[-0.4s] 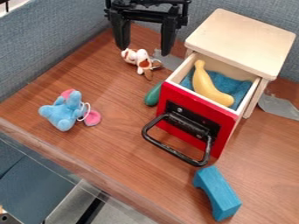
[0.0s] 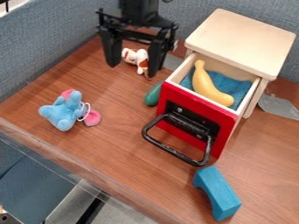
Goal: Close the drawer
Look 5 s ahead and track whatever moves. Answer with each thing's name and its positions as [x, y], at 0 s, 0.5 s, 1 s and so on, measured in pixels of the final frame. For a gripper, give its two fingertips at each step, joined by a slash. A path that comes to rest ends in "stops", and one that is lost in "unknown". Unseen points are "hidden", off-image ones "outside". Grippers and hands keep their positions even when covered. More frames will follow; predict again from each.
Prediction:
red-front wooden drawer: [206, 106] [206, 106] [206, 106] [206, 106] [206, 106] [213, 96] [218, 89] [223, 83] [228, 77] [230, 76] [230, 75]
yellow toy banana: [208, 87] [208, 87] [208, 87] [208, 87] [208, 87] [213, 79] hidden hidden hidden hidden hidden
black robot gripper: [113, 66]/[151, 77] [120, 93]/[158, 108] [128, 120]/[164, 139] [144, 134]/[181, 153] [148, 125]/[184, 141] [155, 113]/[188, 129] [161, 108]/[194, 124] [168, 103]/[199, 119] [175, 97]/[204, 115] [175, 96]/[204, 113] [175, 95]/[204, 111]

